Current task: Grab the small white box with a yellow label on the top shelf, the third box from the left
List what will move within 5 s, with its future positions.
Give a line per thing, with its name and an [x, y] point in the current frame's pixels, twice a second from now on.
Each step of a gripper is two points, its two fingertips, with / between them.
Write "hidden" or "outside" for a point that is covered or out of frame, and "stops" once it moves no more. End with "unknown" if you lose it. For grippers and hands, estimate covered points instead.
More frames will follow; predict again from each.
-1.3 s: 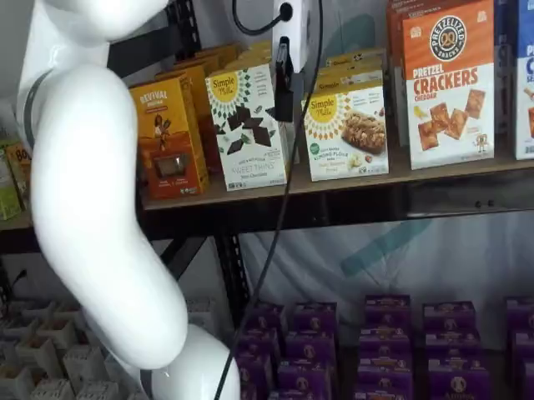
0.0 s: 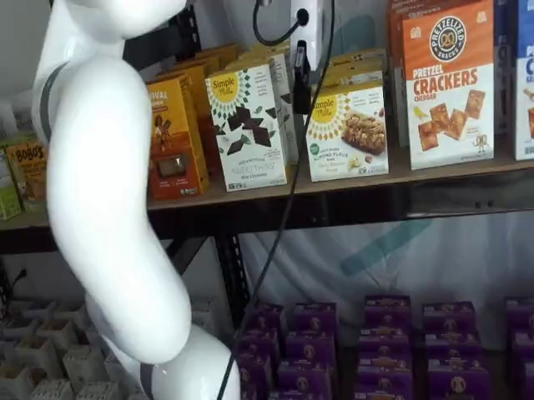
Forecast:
gripper: [303, 111]/[312, 84] [316, 113]/[323, 88] [326, 113]/[332, 94] [328, 114]/[334, 99] [327, 119]/[333, 105] [328, 124]/[334, 107] [329, 124]/[333, 110] stops

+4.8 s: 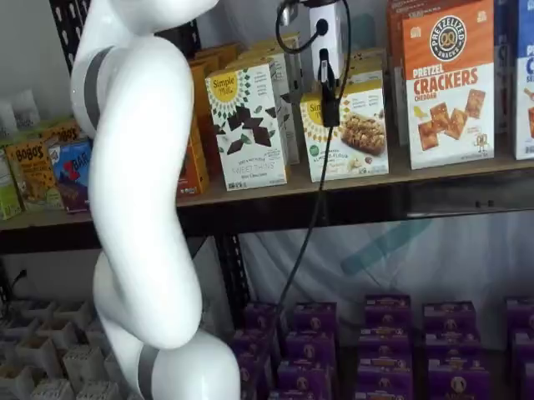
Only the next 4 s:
white and yellow almond flour bars box: [345, 132] [344, 132] [340, 132] [335, 131] [328, 134] [322, 138] [312, 145] [301, 154] [293, 162]
gripper: [332, 122]/[335, 113] [331, 121]/[334, 114] [327, 120]/[329, 113] [323, 119]/[325, 113] [318, 119]/[321, 113] [310, 123]/[313, 117] [298, 128]/[303, 123] [287, 136]/[291, 131] [276, 145]/[281, 139]

